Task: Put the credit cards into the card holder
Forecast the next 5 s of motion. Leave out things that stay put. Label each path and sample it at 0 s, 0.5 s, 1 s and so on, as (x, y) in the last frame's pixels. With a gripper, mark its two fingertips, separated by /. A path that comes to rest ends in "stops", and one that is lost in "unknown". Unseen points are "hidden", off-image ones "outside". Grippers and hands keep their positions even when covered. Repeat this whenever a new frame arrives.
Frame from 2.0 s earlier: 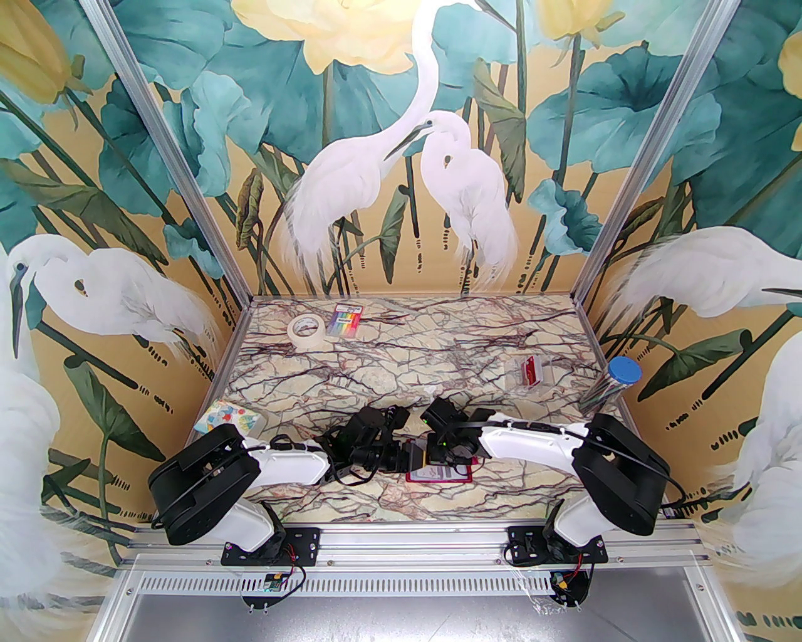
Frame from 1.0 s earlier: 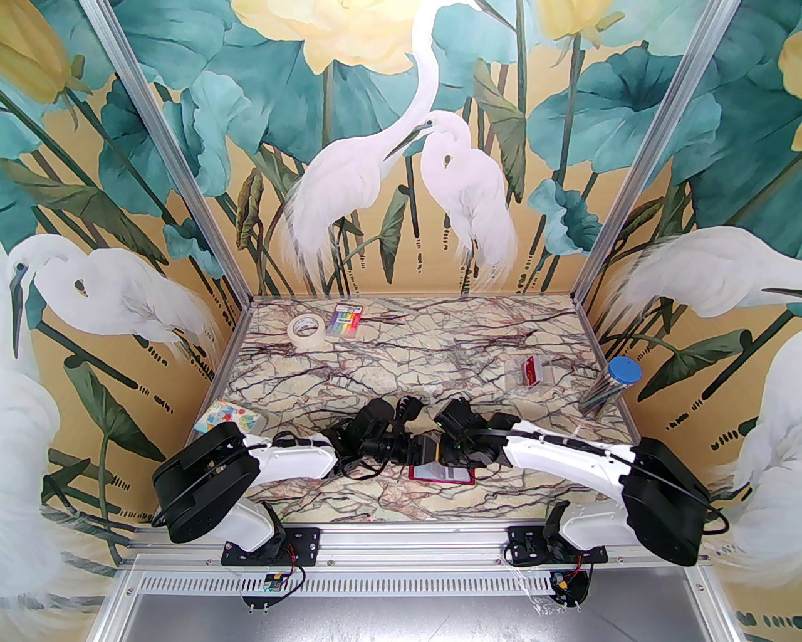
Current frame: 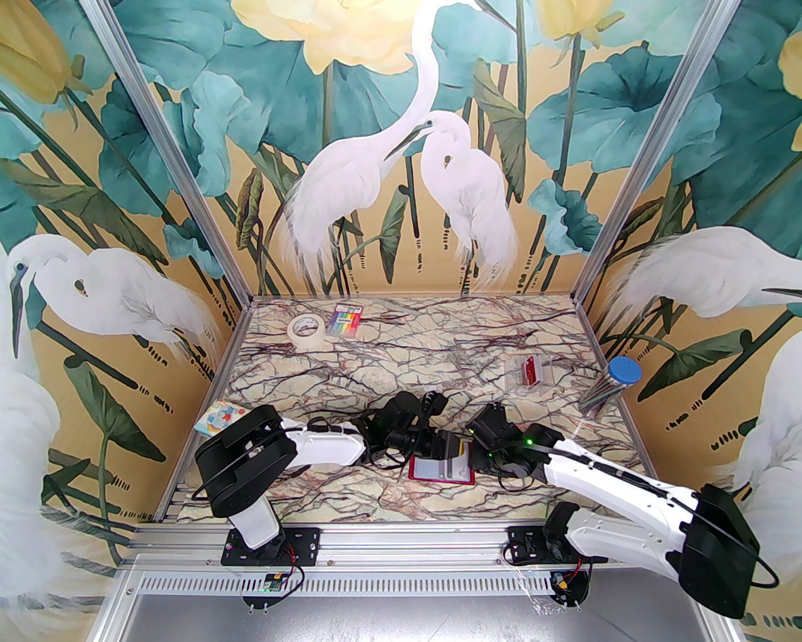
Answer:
left gripper: (464, 448)/(464, 445) (455, 446)/(455, 444) (429, 453)/(429, 450) stops
right gripper: (470, 456)/(470, 454) (474, 456)/(474, 454) (467, 451)/(467, 449) (467, 451)/(467, 449) (472, 423)/(472, 420) (495, 404)/(490, 402) (517, 385)/(507, 384) (535, 370)/(521, 370) (535, 369)/(520, 369) (533, 369)/(524, 369) (532, 369)/(528, 369)

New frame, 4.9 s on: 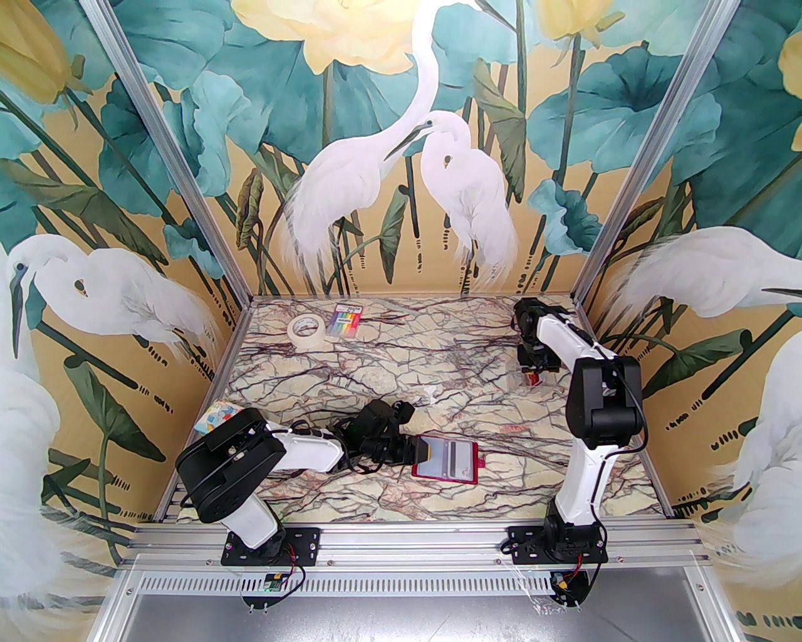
red VIP card: (531, 371) (533, 371) (534, 370) (530, 369) (527, 367) (480, 400) (458, 421) (446, 432) (442, 436) (438, 439) (436, 441)
right gripper: (531, 369)/(528, 369) (533, 368)/(530, 368) (534, 367)/(530, 367) (531, 367)/(527, 367) (528, 367)/(524, 366) (485, 406)/(484, 404) (465, 429)/(464, 426) (455, 440)/(455, 437) (450, 442)/(450, 439) (446, 444)/(446, 442) (444, 446)/(443, 444)

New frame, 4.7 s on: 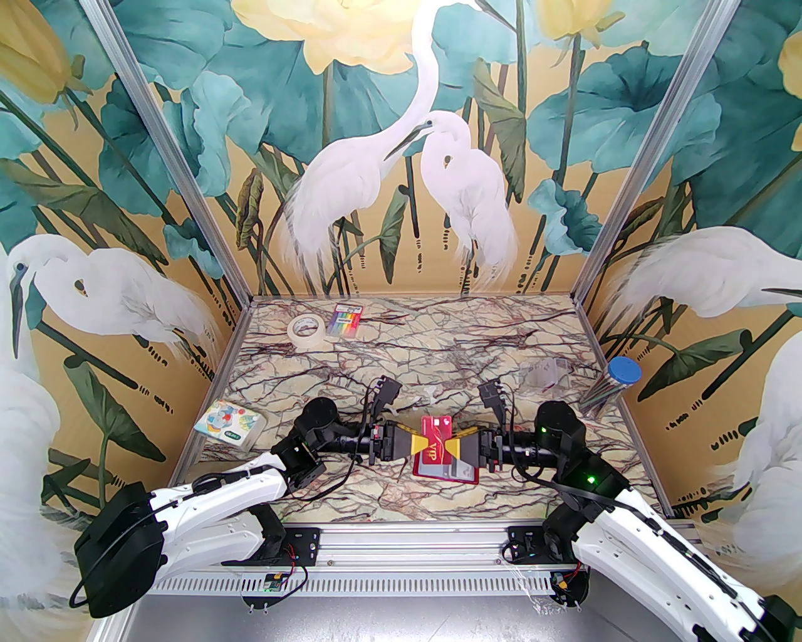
red VIP card: (436, 440) (437, 442) (437, 444) (438, 444) (446, 447) (456, 453) stops
right gripper: (444, 445)/(444, 443) (445, 447)/(443, 445) (446, 448)/(443, 447) (445, 447)/(443, 446) (450, 449)/(450, 446) (459, 454)/(459, 452) stops

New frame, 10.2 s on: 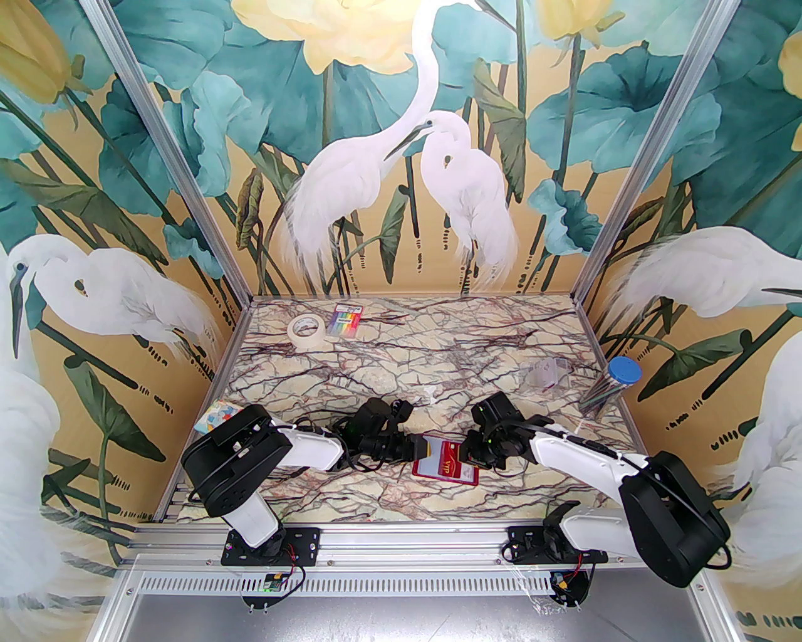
red VIP card: (451, 459) (449, 459) (447, 458) (445, 458) (445, 458) (445, 458) (444, 458) (443, 458) (439, 458) stops
right gripper: (461, 454)/(460, 451) (459, 454)/(458, 451) (457, 453)/(455, 450) (454, 451)/(452, 449) (452, 449)/(451, 446) (452, 451)/(451, 449) (451, 451)/(450, 449) (450, 451)/(449, 449) (447, 451)/(446, 449) stops

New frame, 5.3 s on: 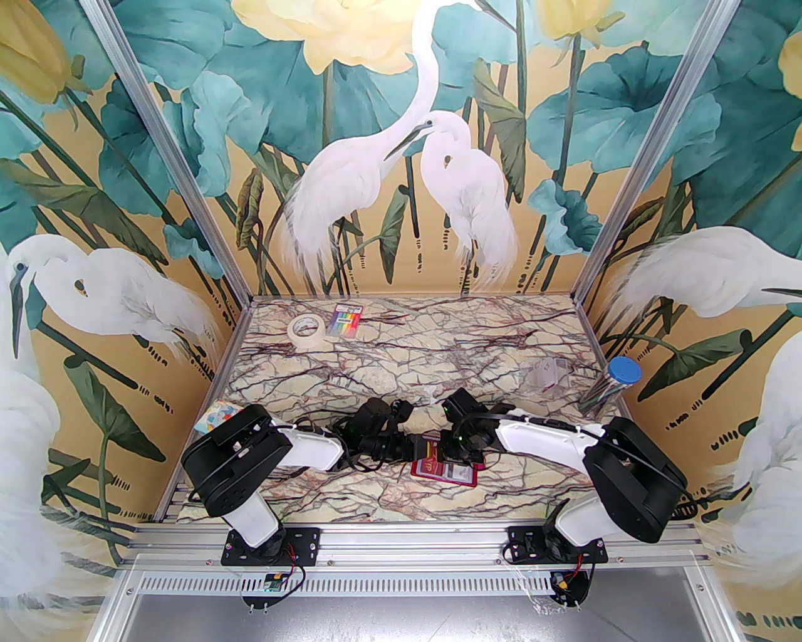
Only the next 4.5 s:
left gripper: (430, 449)/(430, 446) (430, 449)/(430, 446) (430, 449)/(430, 446) (430, 449)/(430, 446) (430, 449)/(430, 446) (430, 449)/(430, 446) (422, 450)/(422, 448) (415, 458)/(415, 455) stops
right gripper: (440, 451)/(439, 449) (440, 451)/(439, 449) (439, 450)/(437, 448) (440, 449)/(438, 447) (440, 449)/(439, 446) (439, 449)/(437, 446) (445, 443)/(444, 440) (474, 450)/(472, 448) stops

